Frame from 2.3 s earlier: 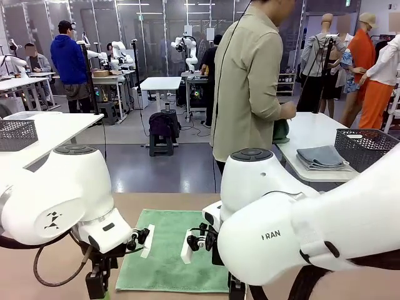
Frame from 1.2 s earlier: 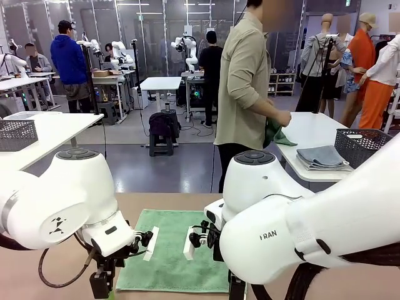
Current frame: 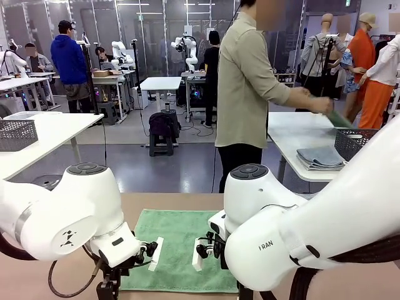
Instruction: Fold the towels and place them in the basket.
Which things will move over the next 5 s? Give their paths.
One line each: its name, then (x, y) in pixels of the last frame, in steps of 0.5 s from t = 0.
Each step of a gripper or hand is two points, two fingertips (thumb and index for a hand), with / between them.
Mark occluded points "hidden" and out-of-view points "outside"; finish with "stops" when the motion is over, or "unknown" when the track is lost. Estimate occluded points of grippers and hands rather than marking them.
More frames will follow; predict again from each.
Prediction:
light green towel: (178, 251) (178, 251) (178, 251) (178, 251) (178, 251) (180, 251) (181, 251) (181, 248) (181, 245) (183, 240) (184, 235)
dark green towel: (331, 116) (312, 135) (301, 135) (298, 134) (298, 133) (299, 133) (299, 133) (299, 132) (299, 132) (293, 128) (290, 123)
hand on the left: (330, 103)/(331, 110) (301, 134)/(301, 141) (287, 135)/(286, 142) (297, 132)/(298, 139) (314, 127)/(316, 135) (318, 131)/(320, 137) (319, 133)/(321, 139) (306, 129)/(306, 135) (293, 125)/(292, 132) (285, 124)/(283, 131) (283, 127)/(281, 134)
hand on the right: (309, 92)/(309, 97) outside outside outside outside outside (292, 121)/(297, 124) (290, 119)/(294, 122) (289, 117)/(291, 121) (283, 111)/(285, 115) (284, 106)/(289, 107)
robot's left gripper: outside/(127, 277) outside/(125, 276) outside/(128, 276) outside/(128, 278) (123, 293)/(126, 281) (126, 286)/(127, 282) (126, 285)/(127, 282) (126, 284)/(127, 282) (129, 274)/(130, 271) (127, 253)/(127, 251) (132, 235)/(132, 233)
robot's right gripper: (242, 276)/outside (240, 274)/outside (241, 274)/outside (241, 278)/outside (240, 284)/(241, 295) (240, 284)/(240, 288) (240, 284)/(241, 287) (240, 284)/(240, 287) (238, 274)/(238, 276) (236, 251)/(236, 253) (230, 235)/(230, 237)

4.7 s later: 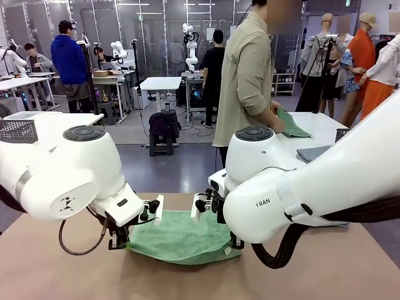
light green towel: (184, 238) (184, 232) (184, 229) (184, 226) (183, 225) (183, 224) stops
dark green towel: (289, 125) (291, 122) hidden hidden hidden hidden hidden hidden hidden hidden (297, 136)
hand on the left: (283, 124)/(281, 131) (283, 129)/(281, 136) outside outside outside outside outside outside outside outside (304, 126)/(306, 132)
hand on the right: (279, 107)/(282, 111) (288, 105)/(294, 105) outside outside outside outside outside outside outside outside outside
robot's left gripper: (127, 248)/(127, 246) (135, 224)/(135, 222) (137, 211)/(138, 210) (137, 210)/(137, 208) (137, 210)/(138, 208) (139, 204)/(139, 203) (140, 207)/(141, 206) (142, 206)/(142, 205) (146, 204)/(146, 195) (141, 196)/(141, 182) (123, 181)/(125, 168)
robot's right gripper: (234, 245)/(234, 248) (229, 227)/(229, 230) (229, 212)/(229, 214) (233, 210)/(233, 212) (232, 210)/(232, 212) (229, 208)/(228, 210) (227, 210)/(227, 211) (233, 209)/(232, 211) (230, 201)/(228, 210) (235, 189)/(231, 201) (262, 181)/(247, 191)

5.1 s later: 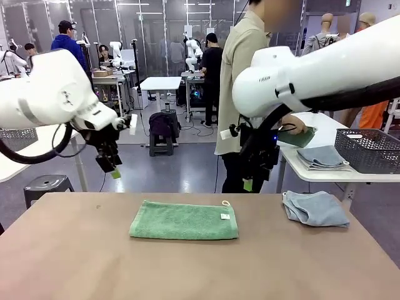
dark green towel: (297, 136) (312, 124) (322, 143) (327, 152) (328, 155) (328, 156) (328, 156) hidden hidden hidden hidden
hand on the left: (304, 126)/(306, 132) (319, 116)/(317, 122) (334, 140)/(334, 146) (334, 153)/(335, 160) (329, 158)/(330, 165) (322, 159)/(324, 164) outside outside outside (332, 165)/(329, 172) (331, 165)/(327, 172)
hand on the right: outside (304, 137)/(300, 143) outside (314, 142)/(318, 146) outside outside outside outside outside outside outside
robot's left gripper: (118, 178)/(120, 165) (98, 179)/(101, 167) (88, 183)/(93, 171) (90, 184)/(97, 173) stops
robot's right gripper: (265, 181)/(248, 189) (268, 185)/(244, 188) (268, 183)/(245, 187) (262, 195)/(232, 187) (252, 201)/(226, 189) (243, 215)/(218, 206) (246, 218)/(220, 212) (244, 222)/(219, 218) (241, 226)/(220, 222) (238, 226)/(222, 223) (235, 227)/(224, 225)

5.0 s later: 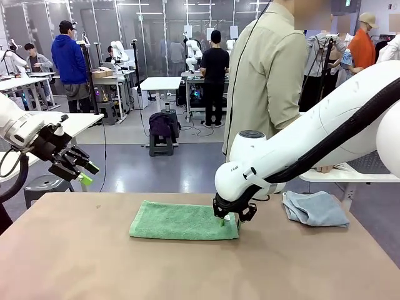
light green towel: (184, 221) (185, 222) (191, 222) (192, 223) (187, 224) (180, 225) (176, 226) stops
stack of grey towels: (322, 158) (322, 158) (322, 158) (320, 156) (318, 153) (320, 149) hidden hidden hidden hidden hidden
hand on the left: (331, 165)/(327, 172) (332, 164)/(328, 170) (332, 163)/(329, 170) (325, 159)/(322, 166) (313, 153)/(310, 159) (314, 146)/(314, 154) outside outside outside outside outside
robot's right gripper: (235, 227)/(224, 225) (230, 227)/(229, 226) (232, 226)/(230, 226) (243, 212)/(241, 212) (219, 202)/(218, 202) (193, 209)/(191, 209) (178, 212)/(177, 211) (169, 214)/(166, 213) (173, 212)/(159, 204) (183, 209)/(168, 201) (235, 197)/(215, 195)

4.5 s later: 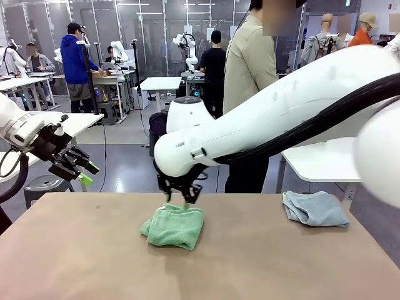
hand on the left: outside outside outside outside outside (273, 159)/(267, 167) outside outside (262, 155)/(258, 162) (258, 157)/(254, 164) outside
robot's right gripper: (183, 209)/(168, 201) (235, 197)/(215, 195) (238, 198)/(218, 196) (238, 198)/(217, 196) (238, 198)/(217, 196) (224, 210)/(205, 205) (208, 235)/(190, 227) (207, 237)/(190, 227) (204, 233)/(188, 224) (200, 233)/(189, 227) (196, 230)/(194, 229)

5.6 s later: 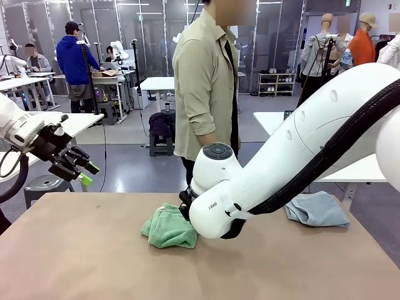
light green towel: (171, 226) (171, 226) (173, 224) (191, 209) (241, 191) (277, 189) (297, 193) (305, 201) stops
hand on the left: outside outside outside (211, 156)/(208, 161) (206, 159)/(204, 164) (183, 163)/(181, 169) (177, 167)/(174, 173) (181, 171)/(179, 176) (199, 176)/(196, 182) (209, 178)/(207, 184) (214, 179)/(211, 184)
hand on the right: (239, 146)/(239, 151) (248, 148)/(249, 152) (255, 142)/(256, 147) outside (254, 148)/(256, 154) (240, 156)/(242, 161) (239, 161)/(241, 167) (247, 166)/(249, 172) (259, 172)/(261, 178) (269, 176)/(270, 181) (272, 178)/(273, 184)
robot's right gripper: (195, 230)/(194, 229) (195, 230)/(194, 229) (195, 221)/(193, 221) (204, 196)/(203, 195) (250, 176)/(249, 175) (290, 169)/(288, 168) (309, 177)/(308, 177) (322, 177)/(308, 178) (339, 173)/(320, 175) (373, 139)/(347, 142) outside

